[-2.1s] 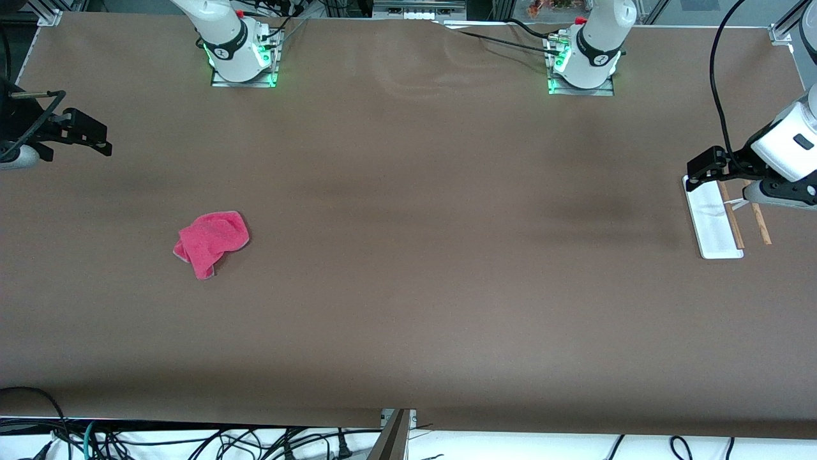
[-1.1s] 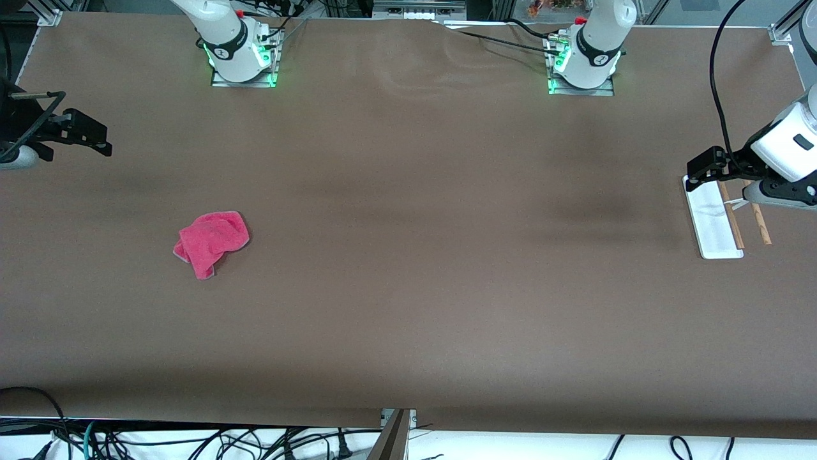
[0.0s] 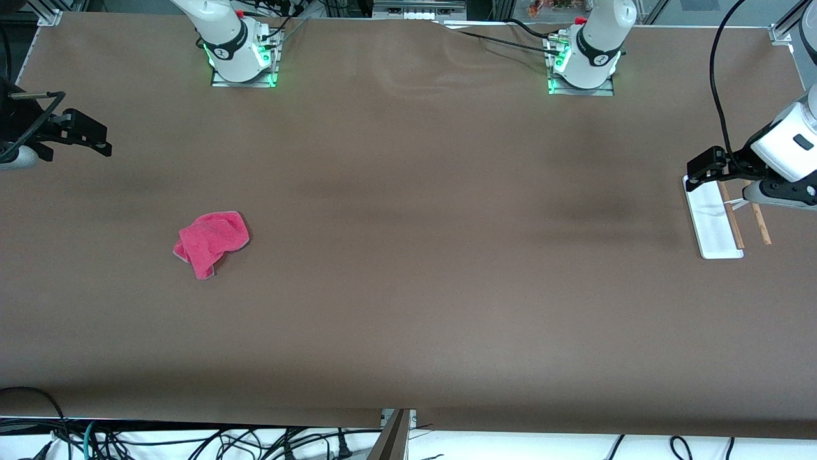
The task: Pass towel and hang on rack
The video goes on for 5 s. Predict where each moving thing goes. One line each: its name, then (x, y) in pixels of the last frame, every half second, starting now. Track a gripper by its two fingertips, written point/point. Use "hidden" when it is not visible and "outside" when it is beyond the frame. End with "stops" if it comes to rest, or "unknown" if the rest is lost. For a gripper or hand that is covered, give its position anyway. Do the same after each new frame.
robot's right gripper: (53, 156)/(107, 152) (59, 166)/(111, 162) (87, 214)/(134, 211) (127, 270)/(168, 267) (163, 297)/(200, 293) (181, 298)/(215, 295) (188, 289)/(221, 286) (186, 283)/(218, 280) (195, 280)/(211, 278) (199, 277)/(209, 275) (206, 270)/(207, 270)

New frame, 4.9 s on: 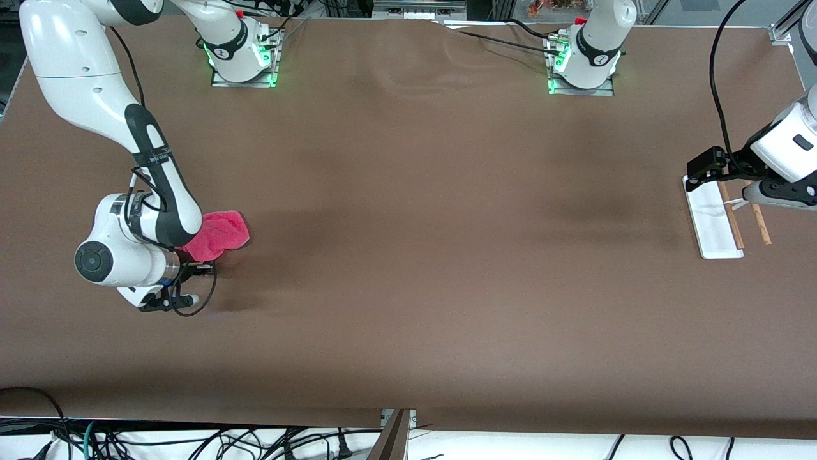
pink towel: (212, 239) (207, 246) (194, 272) (201, 279) (253, 279) (324, 272) (396, 261) (446, 244) (468, 231) stops
robot's left gripper: (689, 187)/(740, 194) (689, 187)/(740, 194) (689, 187)/(740, 194) (685, 186)/(736, 194) (672, 185)/(719, 193) (629, 183)/(665, 203) (583, 188)/(602, 218) (532, 209)/(543, 246) (509, 208)/(513, 248) (491, 205)/(494, 244) (485, 214)/(486, 231)
robot's right gripper: (205, 270)/(208, 270) (194, 276)/(195, 276) (170, 282)/(171, 282) (169, 276)/(170, 276) (227, 280)/(228, 279) (316, 266)/(317, 266) (389, 253)/(390, 253) (448, 233)/(449, 232) (477, 222)/(478, 221) stops

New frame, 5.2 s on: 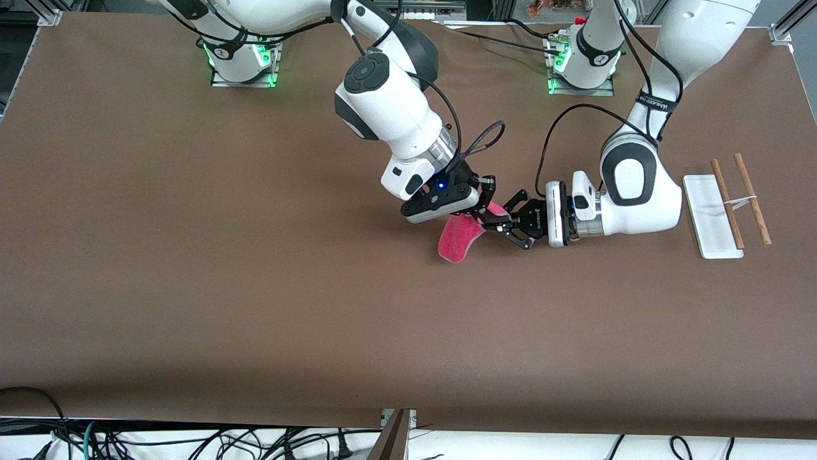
pink towel: (467, 231) (477, 236) (492, 229) (515, 226) (591, 219) (687, 206) (723, 196) (730, 191) stops
robot's left gripper: (486, 221)/(486, 225) (487, 223)/(487, 224) (490, 224)/(490, 225) (516, 216)/(516, 217) (606, 204)/(606, 205) (710, 190)/(711, 191) (765, 166)/(765, 166) (784, 172)/(784, 172) (770, 182)/(770, 182) (780, 178)/(794, 194) (805, 168)/outside
robot's right gripper: (482, 221)/(483, 220) (471, 225)/(490, 220) (444, 234)/(486, 223) (396, 242)/(439, 227) (287, 268)/(330, 249) (168, 278)/(213, 266) (79, 249)/(131, 242) (58, 200)/(112, 196) (63, 170)/(116, 164) (34, 154)/(90, 151) (39, 144)/(94, 142)

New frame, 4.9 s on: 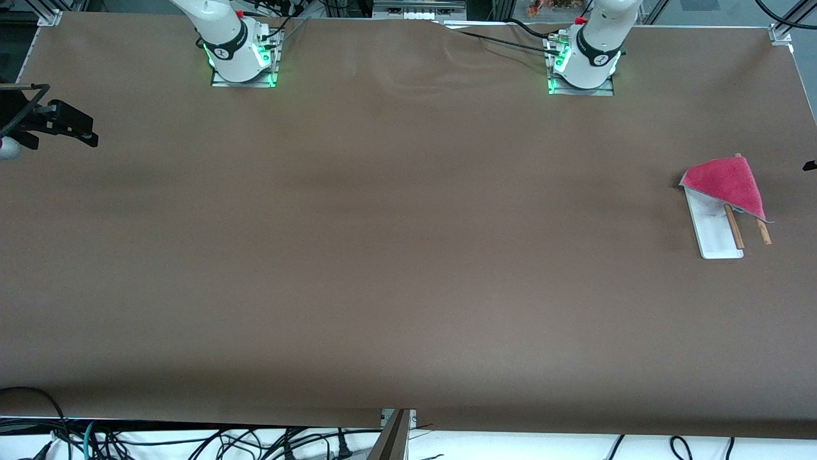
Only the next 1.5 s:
robot's left gripper: (805, 168)/outside (749, 173)/(789, 193) (660, 175)/(705, 186) (668, 190)/(718, 193)

